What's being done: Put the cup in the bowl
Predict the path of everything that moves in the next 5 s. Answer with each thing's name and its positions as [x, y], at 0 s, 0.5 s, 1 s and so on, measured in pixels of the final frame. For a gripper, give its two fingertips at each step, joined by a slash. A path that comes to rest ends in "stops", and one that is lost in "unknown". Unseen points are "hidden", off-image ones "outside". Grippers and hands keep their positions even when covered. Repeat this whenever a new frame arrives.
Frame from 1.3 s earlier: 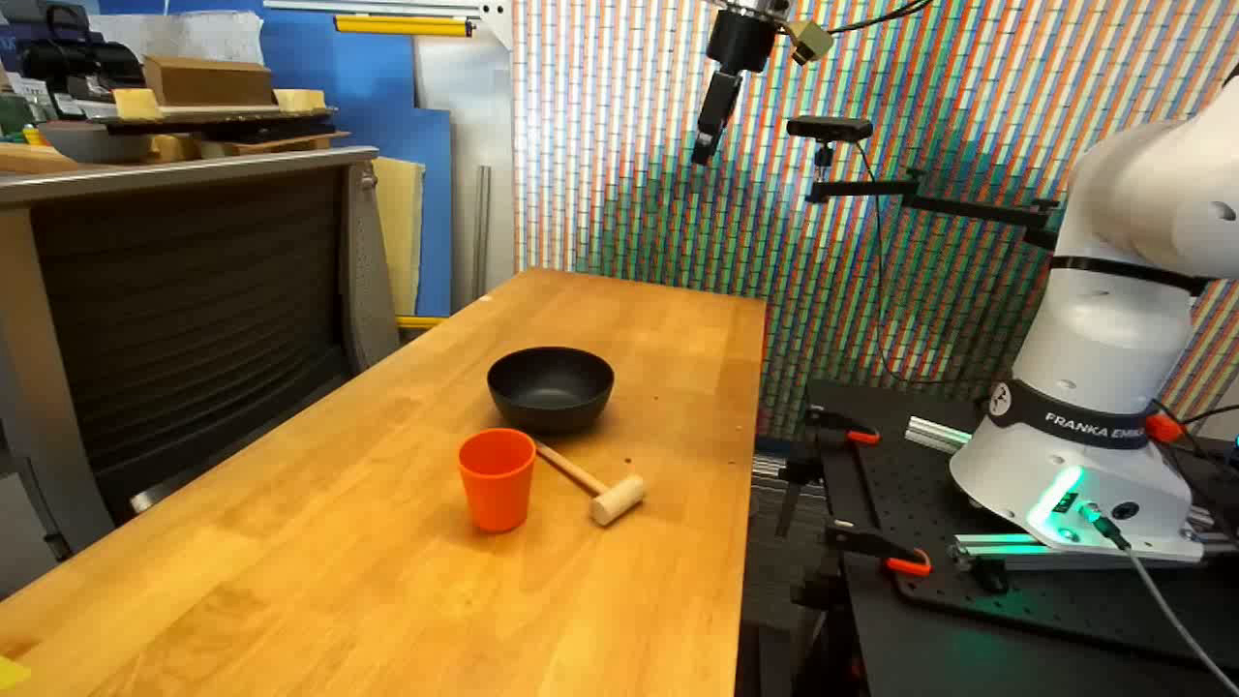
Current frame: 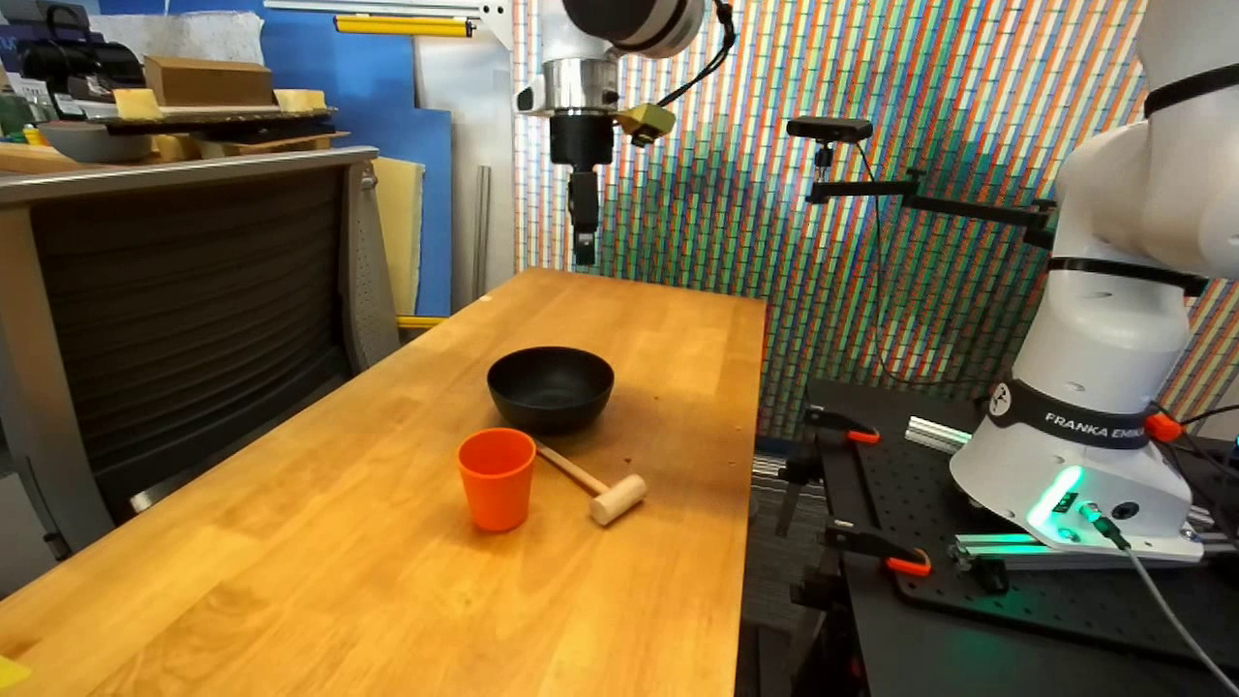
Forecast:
gripper: [584, 254]/[588, 264] [530, 336]/[545, 344] [477, 370]/[499, 380] [450, 400]/[470, 410] [453, 418]/[476, 429] [454, 413]/[485, 419] [455, 406]/[489, 410] [435, 422]/[471, 435] [454, 418]/[493, 431] [471, 420]/[513, 435] [474, 442]/[501, 455]

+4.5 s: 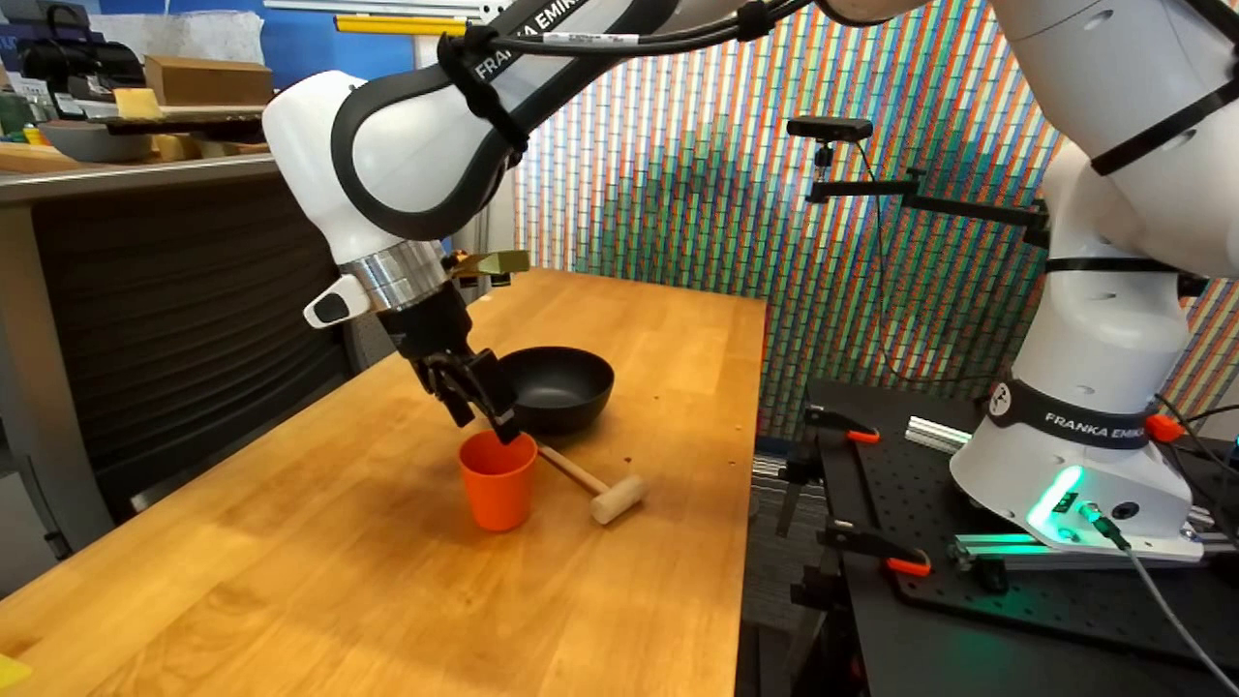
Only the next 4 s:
orange plastic cup: [498, 478] [501, 475] [507, 465] [509, 441] [520, 402] [533, 362] [541, 350] [547, 363] [553, 376]
gripper: [469, 422]/[512, 437] [476, 443]/[501, 455] [494, 440]/[498, 442] [499, 423]/[502, 424] [493, 327]/[495, 329] [523, 312]/[524, 313] [552, 341]/[552, 343] [550, 349]/[555, 357] [525, 247]/[536, 265]

